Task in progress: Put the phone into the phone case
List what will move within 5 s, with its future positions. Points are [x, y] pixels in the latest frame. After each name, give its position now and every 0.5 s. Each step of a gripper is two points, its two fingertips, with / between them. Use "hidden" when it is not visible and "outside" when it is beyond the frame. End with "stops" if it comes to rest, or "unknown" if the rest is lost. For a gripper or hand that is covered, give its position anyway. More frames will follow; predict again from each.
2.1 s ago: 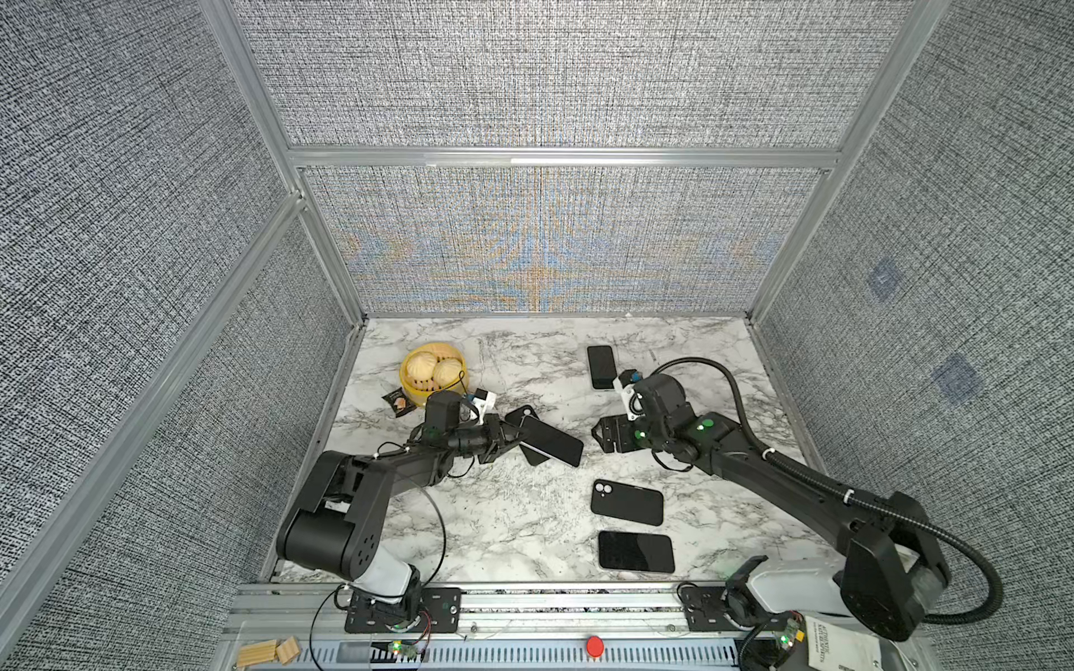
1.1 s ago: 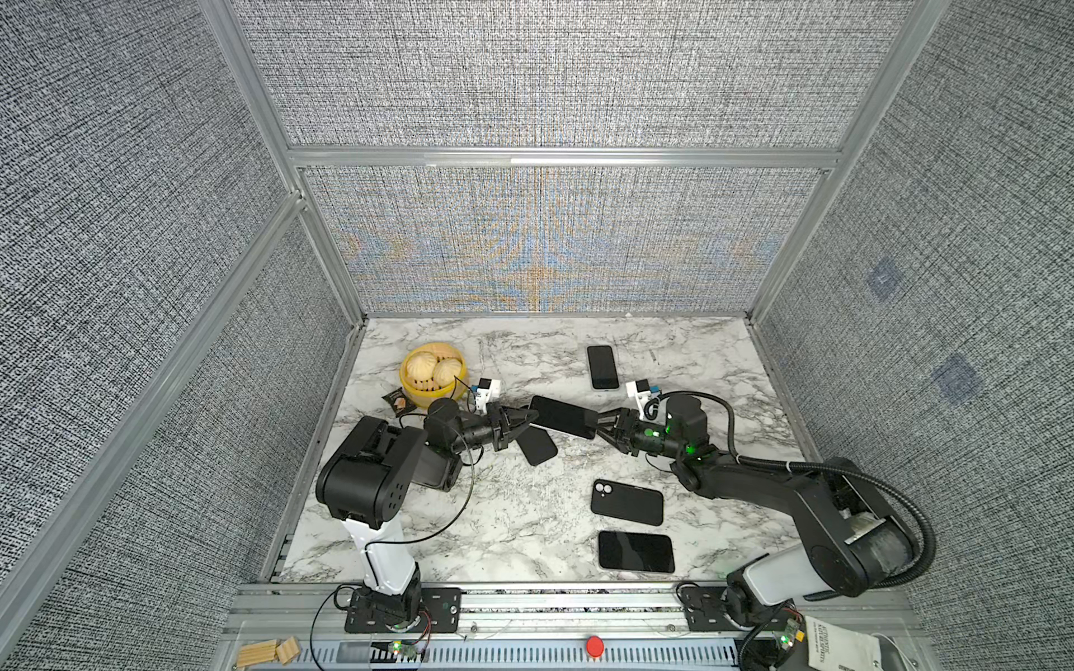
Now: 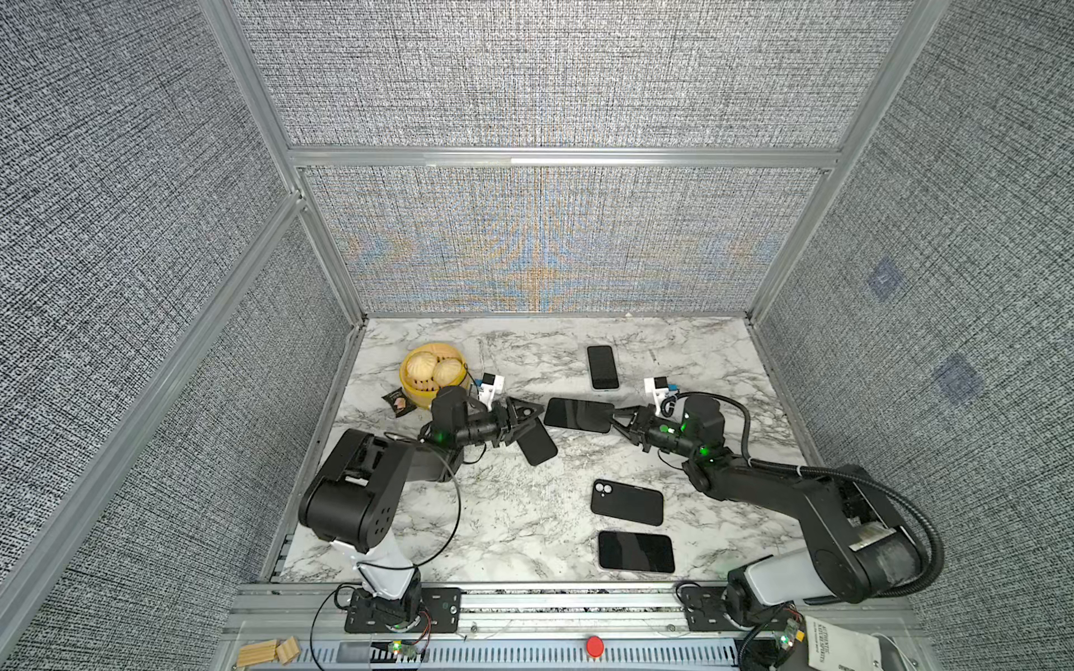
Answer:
black phone with silver edge: [579, 414] [594, 423] [594, 430] [595, 432] [590, 432] [575, 433] [558, 432] [547, 438] [544, 438] stops
robot's left gripper: [535, 421]/[542, 408] [507, 406]/[532, 405] [512, 406]/[529, 412] [514, 410]/[517, 411] [499, 428]/[500, 428] [498, 442]/[505, 441] [496, 444]/[507, 440] stops
robot's right gripper: [604, 412]/[605, 414] [618, 420]/[619, 421] [619, 427]/[620, 428] [620, 428]/[621, 429] [616, 423]/[617, 424] [600, 423]/[601, 424] [578, 422]/[579, 423] [568, 425]/[569, 426] [566, 426]/[568, 428] [558, 427]/[560, 428] [555, 432]/[556, 433]

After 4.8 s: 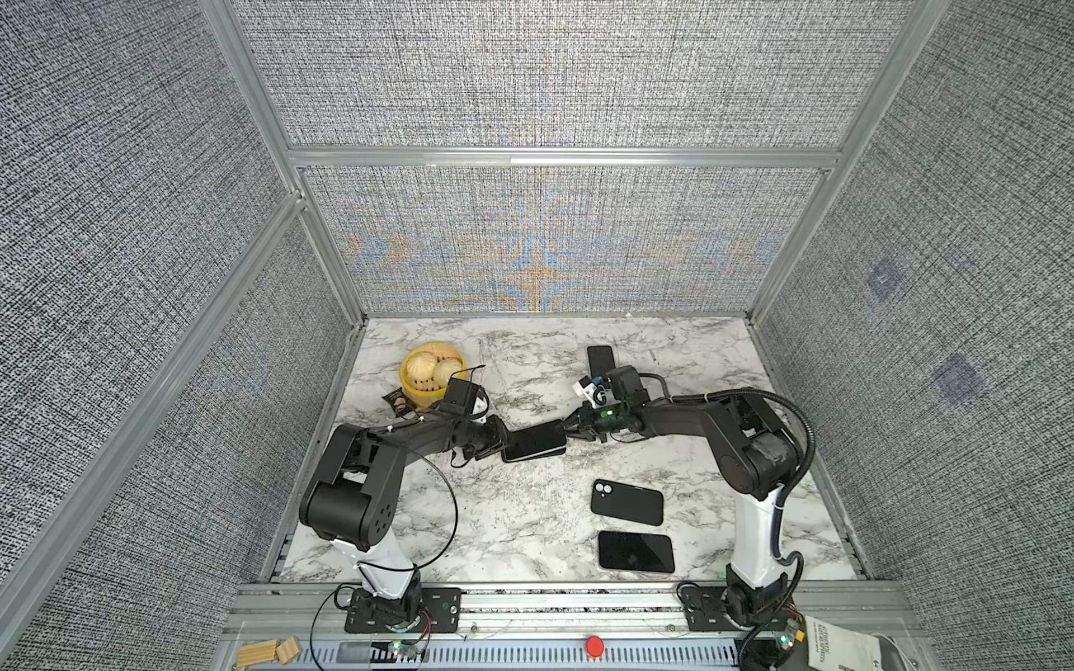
robot's left gripper: [502, 448]/[515, 441] [502, 448]/[515, 441] [502, 448]/[515, 441] [505, 452]/[518, 445] [507, 454]/[519, 447] [514, 461]/[527, 454] stops
robot's right gripper: [557, 432]/[558, 433] [554, 433]/[556, 434] [553, 435]/[556, 437] [552, 435]/[563, 440] [558, 439]/[577, 440] [570, 446]/[591, 445] [575, 449]/[588, 449] [579, 452]/[585, 452] stops

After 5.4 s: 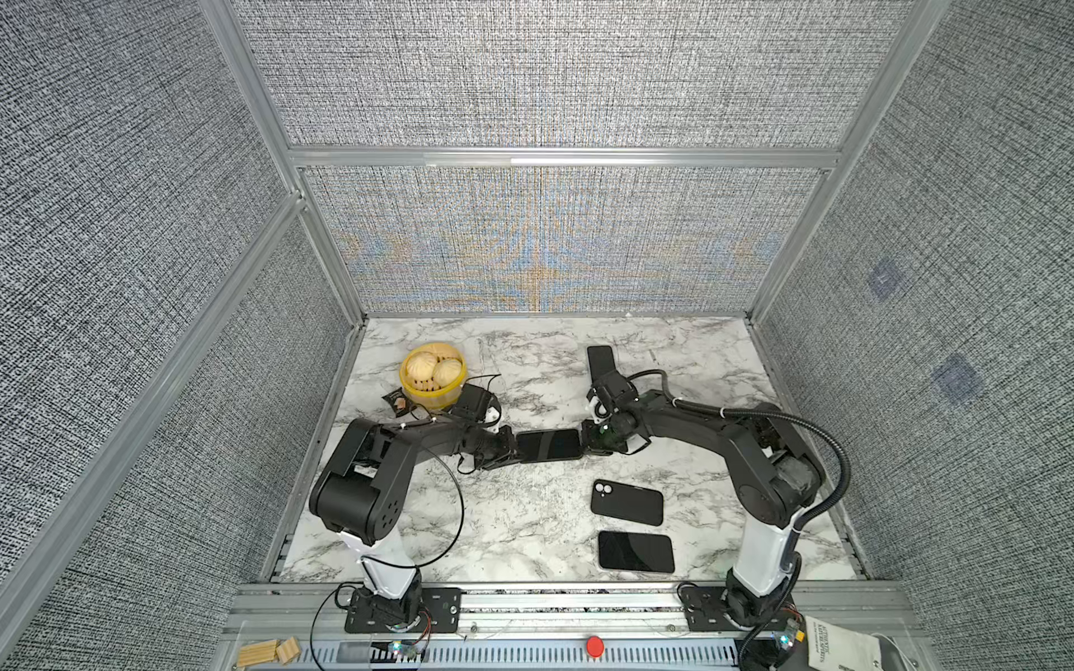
robot's left gripper: [520, 461]/[525, 458] [511, 457]/[521, 452] [519, 476]/[533, 471] [536, 467]/[549, 462] [543, 457]/[555, 452] [538, 466]/[549, 460] [545, 467]/[555, 460] stops
robot's right gripper: [580, 457]/[581, 457] [573, 447]/[582, 446] [557, 421]/[575, 419] [559, 436]/[576, 434] [563, 456]/[579, 455] [575, 456]/[587, 456] stops

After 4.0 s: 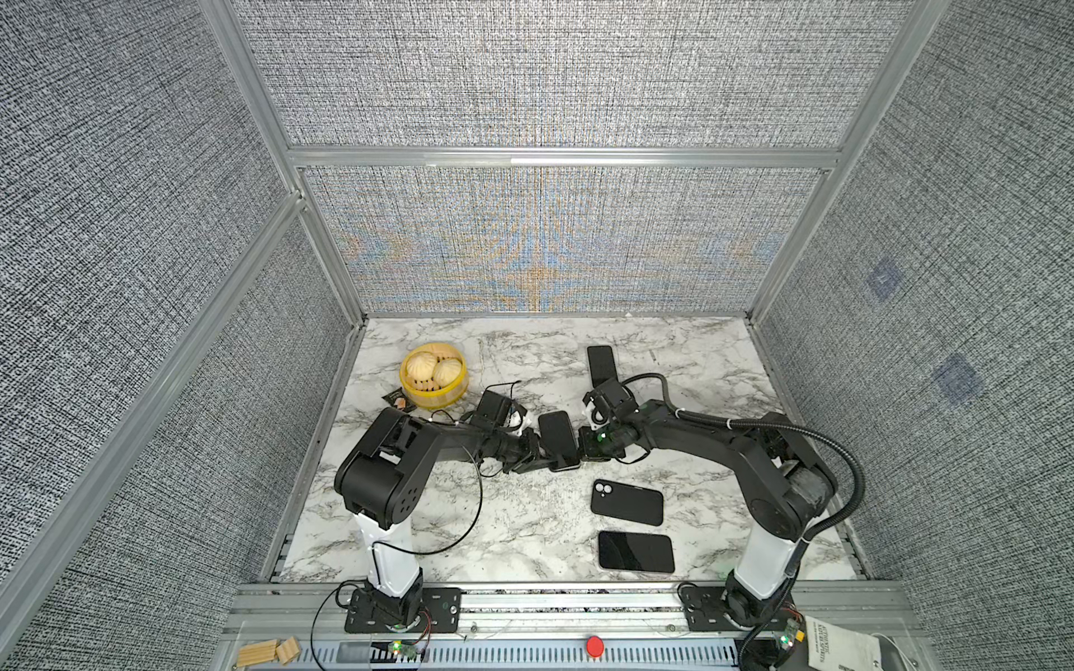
robot's left gripper: [549, 465]/[556, 459] [548, 465]/[556, 459] [547, 470]/[559, 464] [550, 470]/[558, 466] [550, 471]/[558, 466] [545, 469]/[555, 465] [547, 469]/[557, 464] [544, 468]/[554, 463] [521, 456]/[550, 453] [528, 442]/[567, 436] [525, 450]/[562, 444]
robot's right gripper: [576, 457]/[578, 457] [576, 454]/[579, 454] [576, 460]/[583, 460] [577, 461]/[580, 461] [578, 462]/[580, 462] [574, 459]/[585, 458] [579, 462]/[584, 462] [576, 464]/[578, 464] [577, 458]/[596, 455] [591, 457]/[622, 451] [592, 458]/[622, 453]

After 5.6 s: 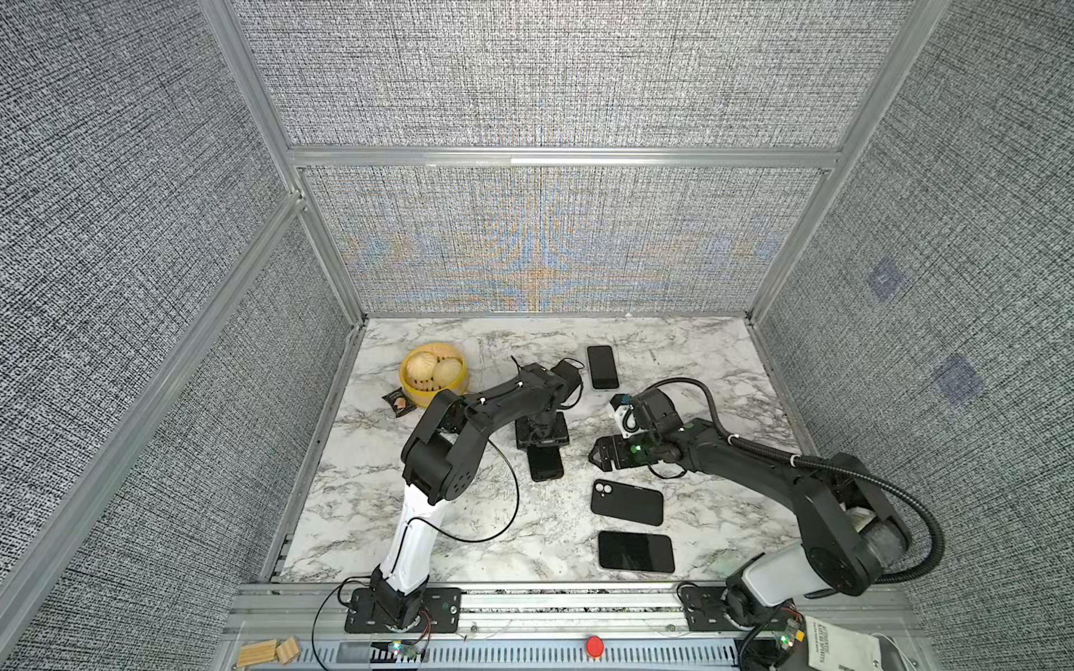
black phone with silver edge: [544, 451] [546, 402] [551, 377] stops
black phone case: [544, 453] [546, 404] [551, 378] stops
black case with camera holes: [626, 502] [626, 502] [626, 502] [626, 502] [626, 502] [626, 502] [626, 502] [625, 501] [611, 495] [579, 482] [567, 475]
robot's left gripper: [529, 448]/[556, 446] [531, 397]/[557, 395] [539, 368]/[564, 368] [542, 361]/[567, 360] [540, 368]/[564, 367] [535, 369]/[563, 366] [534, 388]/[564, 384] [547, 449]/[577, 446] [543, 463]/[571, 459] [525, 476]/[552, 468] [534, 479]/[559, 470]
robot's right gripper: [590, 457]/[620, 453] [594, 450]/[625, 445] [598, 450]/[633, 445] [596, 453]/[631, 448] [596, 454]/[630, 449] [596, 455]/[630, 450] [621, 468]/[660, 468] [641, 507]/[671, 512] [620, 514]/[644, 517] [573, 512]/[596, 510] [591, 523]/[618, 499]

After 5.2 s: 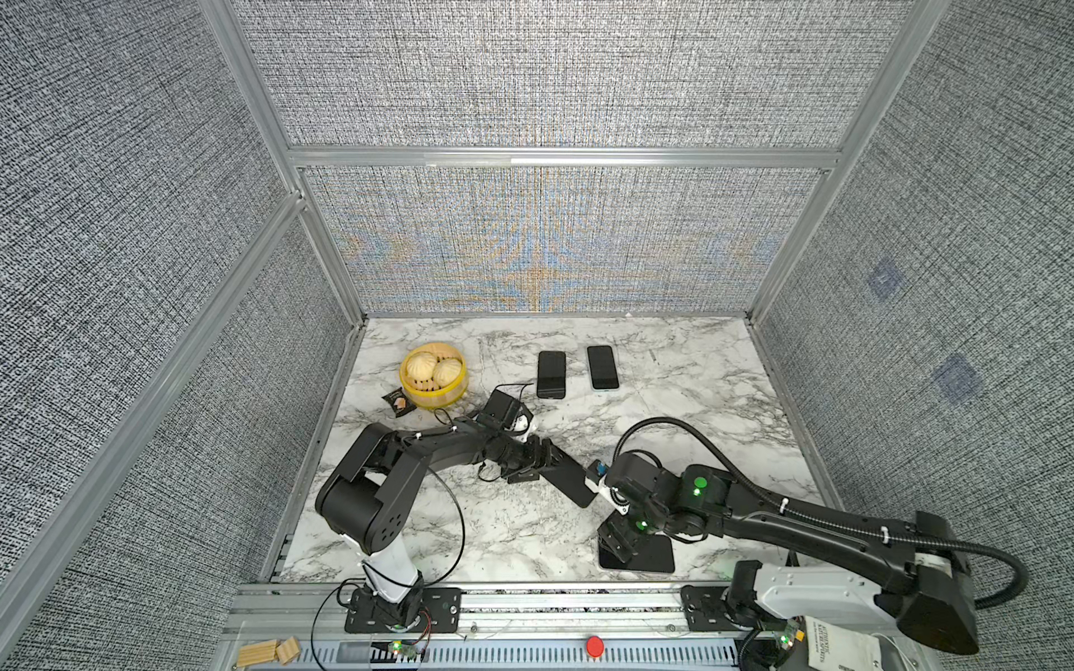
black phone: [636, 550] [637, 550] [644, 544] [653, 535] [650, 534] [648, 532] [646, 528] [648, 510] [636, 470] [630, 467] [623, 469]
robot's left gripper: [540, 476]/[564, 466] [546, 465]/[569, 455] [541, 466]/[564, 456] [542, 466]/[564, 456] [542, 464]/[564, 453] [541, 464]/[564, 454] [538, 463]/[561, 453] [538, 460]/[561, 450] [538, 455]/[560, 445] [562, 443]/[579, 436] [581, 451]/[593, 446]
robot's right gripper: [601, 542]/[626, 513] [610, 576]/[639, 537] [618, 570]/[648, 534] [626, 532]/[665, 511] [628, 534]/[671, 527] [628, 532]/[665, 529] [633, 527]/[666, 528] [633, 509]/[664, 507] [621, 468]/[649, 463] [615, 466]/[642, 459] [607, 469]/[632, 463]

